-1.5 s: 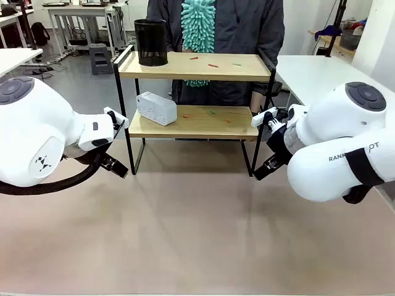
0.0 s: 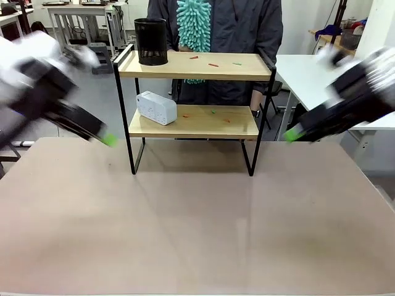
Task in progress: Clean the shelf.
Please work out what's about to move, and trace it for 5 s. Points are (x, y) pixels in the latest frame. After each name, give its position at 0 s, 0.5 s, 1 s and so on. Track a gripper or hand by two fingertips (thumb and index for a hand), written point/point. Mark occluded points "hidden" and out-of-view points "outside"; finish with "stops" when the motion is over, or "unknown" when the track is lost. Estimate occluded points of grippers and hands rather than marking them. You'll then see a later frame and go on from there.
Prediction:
turquoise microfiber duster: (194, 37) (158, 27) (123, 17) (108, 31) (99, 52) (92, 68) (95, 67) (98, 67) (98, 67) (94, 66) (59, 63)
hand on the left: (186, 47)/(195, 53) (160, 43)/(162, 44) (134, 38)/(129, 35) (120, 41)/(117, 42) (110, 46)/(110, 52) (102, 49)/(105, 60) (103, 49)/(107, 60) (104, 49)/(109, 60) (104, 49)/(109, 60) (104, 66)/(110, 78) (125, 132)/(122, 137)
hand on the right: (248, 127)/(251, 136) (248, 127)/(250, 136) (248, 127)/(250, 136) (247, 127)/(250, 136) (247, 127)/(249, 136) (246, 127)/(249, 136) (246, 127)/(249, 136) (246, 127)/(249, 136) (246, 127)/(249, 136) (246, 127)/(248, 136) (237, 128)/(238, 138)
robot's left gripper: (119, 151)/(99, 143) outside outside outside outside (8, 12)/(24, 56) (75, 52)/(76, 86) (87, 67)/(86, 89) (88, 66)/(88, 80) (90, 70)/(90, 74) (20, 60)/(21, 65)
robot's right gripper: (303, 146)/(280, 145) outside outside outside outside stops

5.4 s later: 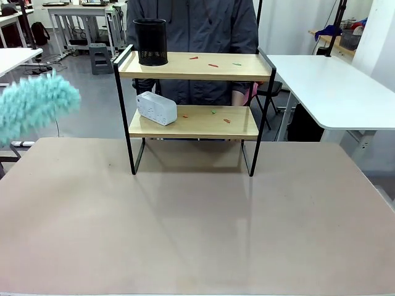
turquoise microfiber duster: (26, 112) (26, 106) (26, 104) (26, 104) (27, 108) (38, 129) (76, 149) (88, 151) (112, 137) (139, 123) (157, 113)
white plastic holder: (156, 108) (156, 108) (156, 108) (165, 92) (180, 54) (178, 17) (182, 21) (181, 19) (185, 14) (194, 7) (203, 3)
hand on the left: outside outside (156, 90)/(139, 91) (162, 89)/(147, 86) (174, 69)/(167, 63) (174, 24)/(186, 22) (177, 28)/(189, 25) (176, 26)/(188, 24) (181, 20)/(193, 18) (190, 12)/(203, 10) (198, 7)/(211, 5)
hand on the right: (228, 131)/(230, 140) (225, 131)/(226, 140) (225, 131)/(226, 140) (226, 129)/(228, 139) (229, 128)/(231, 138) (232, 131)/(234, 140) (235, 131)/(237, 140) (233, 131)/(235, 140) (237, 129)/(239, 138) (244, 128)/(246, 137) (249, 128)/(251, 136)
robot's left gripper: outside outside outside outside outside outside (43, 189)/(41, 189) (24, 197)/(22, 197) (91, 168)/(88, 169) (133, 140)/(129, 142) (148, 135)/(145, 136)

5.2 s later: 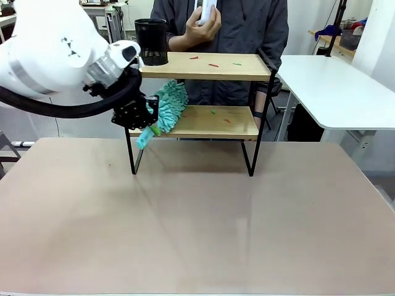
turquoise microfiber duster: (165, 112) (191, 118) (203, 133) (164, 165) (93, 133) (38, 75) (26, 76) (14, 77) (6, 77) (6, 78) (40, 61)
white plastic holder: (206, 3) (208, 4) (209, 4) (209, 4) (209, 4) (202, 18) (184, 52) (167, 86) (156, 106) stops
black mesh pen cup: (151, 42) (151, 42) (151, 42) (151, 42) (151, 42) (151, 42) (151, 42) (151, 42) (155, 35) (166, 17) (171, 10)
orange paper scrap: (185, 116) hidden hidden (226, 181) hidden (226, 181) stops
green paper scrap: (213, 112) (214, 112) hidden (252, 191) stops
orange paper scrap: (226, 121) (226, 121) (233, 138) (241, 194) stops
hand on the left: (201, 7)/(214, 6) (203, 9)/(216, 7) (204, 9)/(217, 8) (204, 9)/(217, 9) (204, 9)/(217, 8) (199, 19)/(209, 17) (188, 43)/(188, 40) (177, 68)/(168, 64) (174, 65)/(156, 60) (183, 22)/(155, 14) (186, 14)/(166, 7)
hand on the right: (250, 128)/(252, 136) (250, 128)/(252, 136) (249, 128)/(251, 136) (249, 128)/(251, 136) (249, 128)/(251, 136) (249, 128)/(250, 136) (248, 128)/(250, 136) (248, 128)/(250, 136) (247, 128)/(248, 136) (244, 128)/(246, 136) (236, 129)/(237, 138)
robot's left gripper: (159, 134)/(155, 135) (183, 143)/(179, 144) (183, 159)/(180, 159) (107, 190)/(106, 189) outside outside outside outside outside outside outside

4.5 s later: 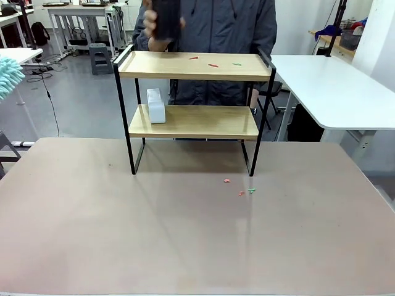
turquoise microfiber duster: (6, 78) (40, 61) (74, 43) (54, 41) (113, 32) (148, 40) (168, 48) (184, 56) (200, 63) (175, 80) (140, 65)
black mesh pen cup: (166, 17) (171, 10) (176, 4) (174, 7) (175, 5) (200, 3) (210, 4) (216, 4) (218, 7) stops
red paper scrap: (194, 58) (194, 58) (194, 58) (194, 58) (194, 58) (194, 58) (203, 59) (215, 61) (239, 80) (242, 162) (238, 200)
thin red paper scrap: (213, 65) (213, 65) (213, 65) (213, 65) (213, 65) (213, 65) (215, 66) (217, 66) (229, 87) (213, 178) (206, 203)
thin green paper scrap: (237, 64) (237, 64) (237, 64) (237, 64) (237, 64) (237, 64) (237, 64) (237, 64) (244, 65) hidden (219, 209)
hand on the left: (183, 22)/(155, 14) (186, 14)/(166, 7) (188, 5)/(177, 1) (186, 9)/(173, 2) (188, 7)/(177, 3) (211, 6)/(206, 2) (221, 6)/(216, 2) (227, 6)/(222, 2) (230, 9)/(224, 6) stops
hand on the right: (244, 128)/(246, 136) (236, 129)/(237, 138) (227, 129)/(228, 139) (228, 131)/(229, 140) (230, 131)/(231, 140) (240, 129)/(242, 137) (245, 129)/(247, 137) (249, 129)/(251, 137) stops
robot's left gripper: outside outside (55, 67)/(53, 71) (45, 65)/(43, 70) (94, 58)/(92, 63) (148, 60)/(144, 63) (157, 77)/(153, 79) (172, 76)/(168, 79) (193, 80)/(189, 82) (150, 89)/(147, 91) (51, 75)/(52, 80)

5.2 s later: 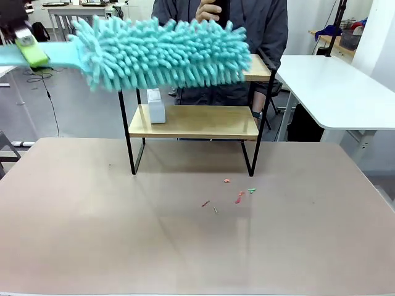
turquoise microfiber duster: (130, 54) (34, 17) (31, 42) (28, 67) (26, 87) (32, 86) (60, 88) (77, 119) (106, 157) (133, 173) (135, 170)
black mesh pen cup: (215, 8) (215, 8) (193, 19) (172, 31) (154, 40) stops
hand on the left: (227, 10)/(221, 9) (226, 10)/(220, 9) (208, 21)/(190, 14) (189, 31)/(160, 19) (176, 37)/(142, 22) (184, 26)/(167, 17) outside outside outside (175, 128)/(170, 138) outside
robot's left gripper: (38, 63)/(40, 68) outside outside outside outside outside outside outside outside (20, 178)/(26, 180) (25, 176)/(30, 178)
robot's right gripper: outside outside outside outside outside outside outside outside (332, 101)/(343, 67) (215, 134)/(207, 104) (224, 174)/(221, 149)

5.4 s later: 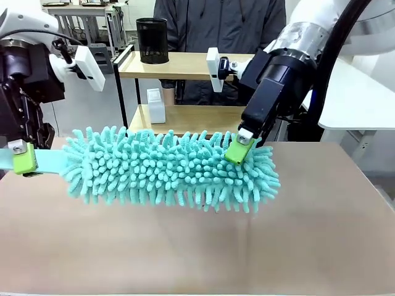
turquoise microfiber duster: (137, 168) (139, 167) (147, 164) (171, 145) (253, 65) (323, 67) (353, 83) (329, 110) (330, 102) (328, 97) (318, 76)
hand on the right: outside outside outside outside outside outside (268, 120)/(272, 127) (306, 96)/(310, 103) (306, 77)/(290, 86) (300, 77)/(288, 83) (293, 72)/(282, 81)
robot's left gripper: (25, 174)/(31, 176) (26, 172)/(32, 175) (22, 163)/(40, 171) (17, 119)/(45, 135) outside outside/(6, 101) outside/(5, 101) outside/(5, 100) outside/(5, 100) outside/(5, 100) outside/(16, 115)
robot's right gripper: (227, 176)/(227, 172) (227, 177)/(227, 176) (228, 179)/(227, 175) (244, 168)/(244, 164) (363, 101)/(371, 91) outside (359, 108)/(360, 102) (338, 122)/(339, 117) (342, 117)/(343, 111) (344, 130)/(348, 100) (344, 116)/(354, 80)

